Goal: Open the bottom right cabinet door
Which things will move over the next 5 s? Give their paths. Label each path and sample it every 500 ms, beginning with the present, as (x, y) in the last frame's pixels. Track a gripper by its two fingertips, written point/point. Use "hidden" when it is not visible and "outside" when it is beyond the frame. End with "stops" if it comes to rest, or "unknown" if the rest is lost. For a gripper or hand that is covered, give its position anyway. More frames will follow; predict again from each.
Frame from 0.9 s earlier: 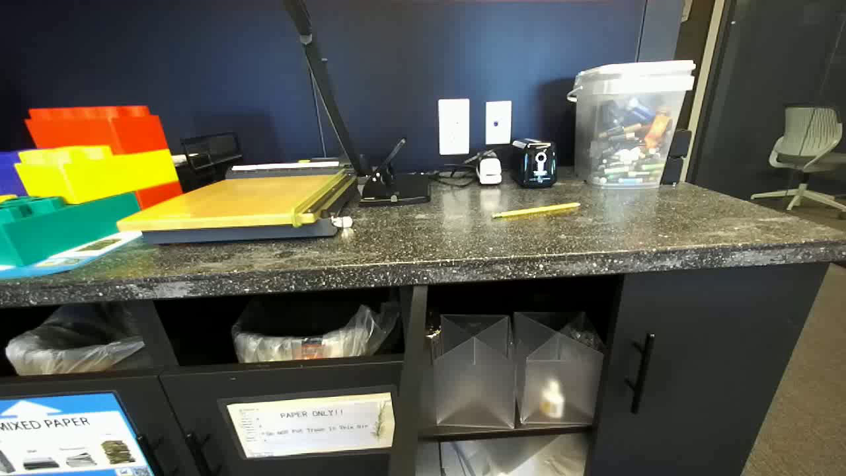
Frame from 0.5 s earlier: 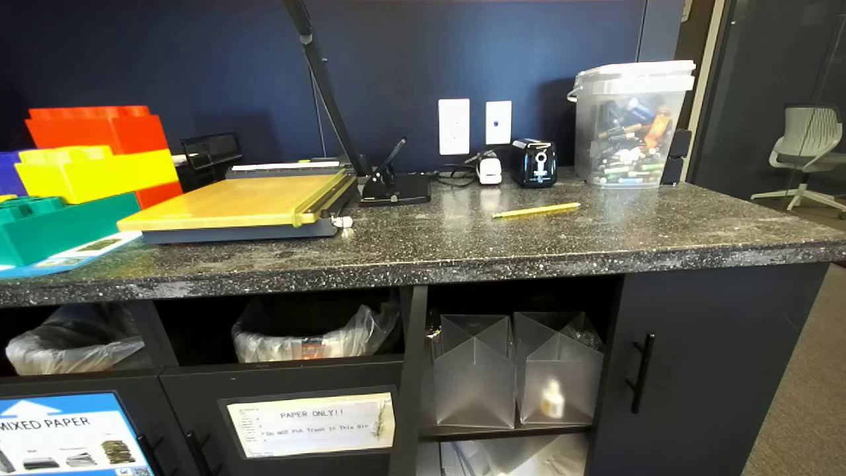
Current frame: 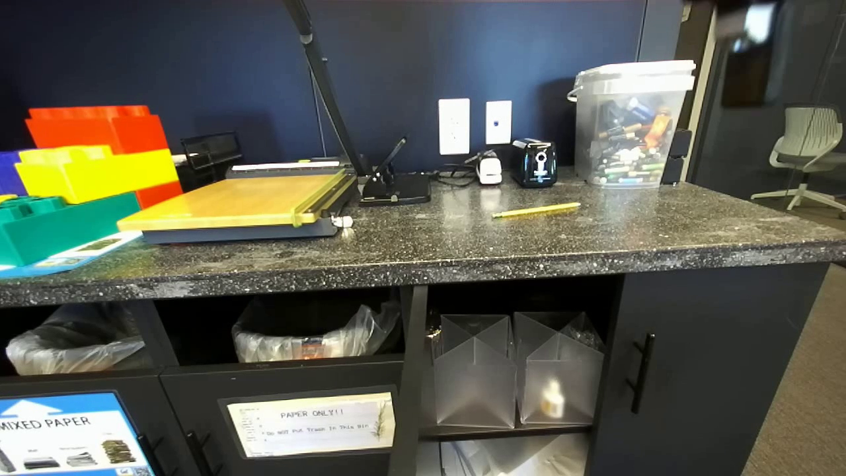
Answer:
black cabinet door with bar handle: (697, 376) (697, 376) (697, 376) (697, 376) (697, 376) (697, 376) (699, 376) (715, 382) (732, 388) (747, 392) (764, 395)
black two-finger robot gripper: (743, 102)/(845, 95) (676, 315)/(775, 309) (649, 384)/(734, 379) (636, 398)/(707, 389) (632, 383)/(681, 376) (633, 380)/(657, 376) (639, 385)/(653, 382) (671, 417)/(685, 415) (704, 449)/(717, 448) (731, 473)/(744, 472) (765, 475)/(781, 475)

